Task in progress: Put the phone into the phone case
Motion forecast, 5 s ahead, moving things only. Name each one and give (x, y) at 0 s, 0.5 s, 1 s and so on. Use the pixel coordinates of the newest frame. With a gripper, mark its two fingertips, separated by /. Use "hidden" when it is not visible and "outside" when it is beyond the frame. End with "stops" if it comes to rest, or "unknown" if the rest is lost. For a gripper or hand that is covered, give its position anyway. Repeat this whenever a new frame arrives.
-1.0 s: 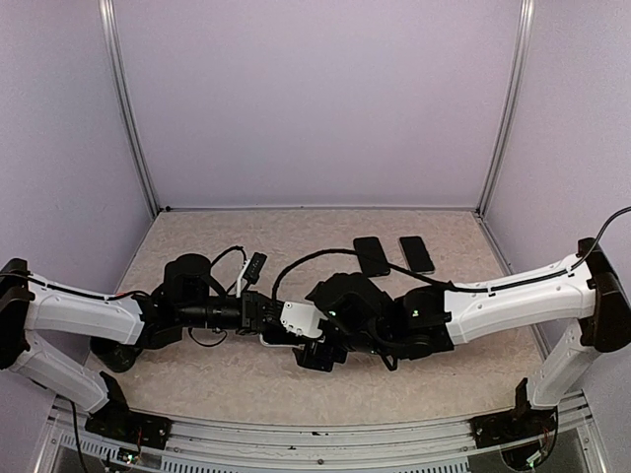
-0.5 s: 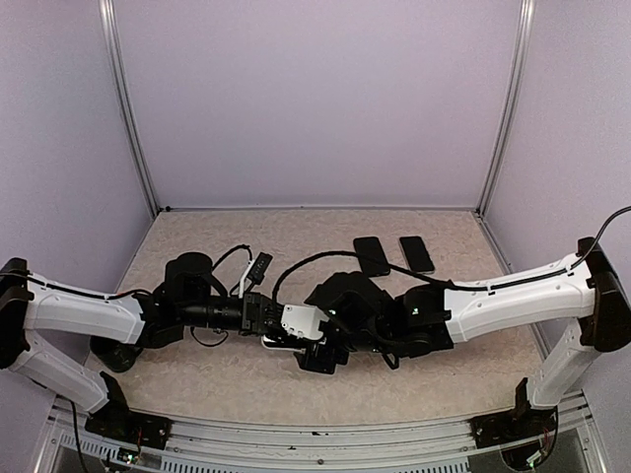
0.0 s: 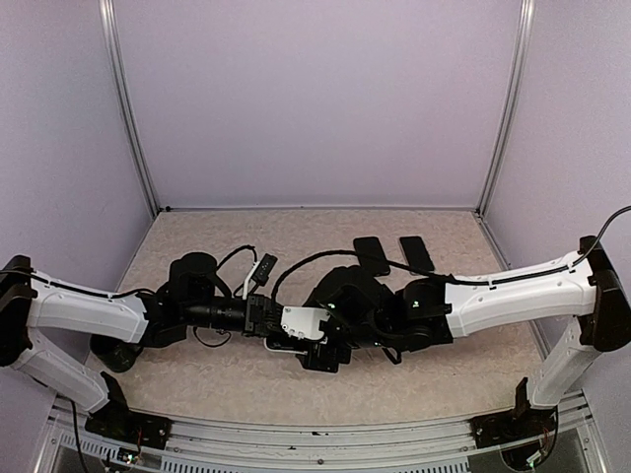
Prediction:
black phone in white case: (302, 338) (303, 339) (303, 339) (303, 339) (302, 339) (301, 338) (304, 321) (309, 292) (311, 266) (316, 257) (318, 262)
robot's left gripper: (301, 322)/(302, 321) (302, 324)/(304, 323) (301, 325)/(303, 324) (301, 323)/(303, 322) (301, 323)/(303, 322) (299, 323)/(301, 322) (286, 303)/(295, 297) (242, 280)/(255, 270) (222, 282)/(238, 269) (219, 283)/(235, 271) (216, 283)/(231, 271)
robot's right gripper: (299, 354)/(306, 308) (301, 353)/(306, 313) (306, 351)/(314, 299) (318, 361)/(324, 310) (319, 356)/(324, 311) (317, 355)/(320, 316) (317, 355)/(322, 316) (322, 320)/(338, 289) (313, 287)/(338, 269) (313, 274)/(341, 267) (306, 270)/(333, 269)

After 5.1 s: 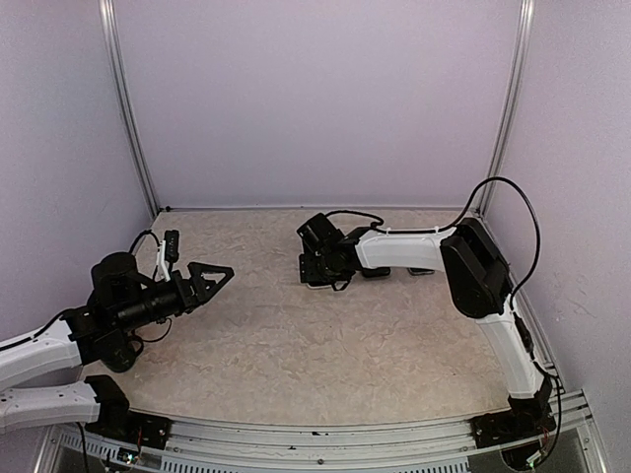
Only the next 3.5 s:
robot's left gripper: (215, 283)/(231, 271) (214, 284)/(230, 271) (212, 285)/(228, 273) (210, 284)/(226, 271) (209, 283)/(225, 270) (207, 284)/(224, 272) (196, 263)/(223, 252) (158, 243)/(187, 231)
robot's right gripper: (307, 271)/(335, 270) (309, 268)/(336, 270) (308, 265)/(336, 267) (307, 262)/(339, 264) (301, 267)/(334, 267) (307, 261)/(343, 259) (348, 239)/(386, 228) (442, 216)/(476, 213)

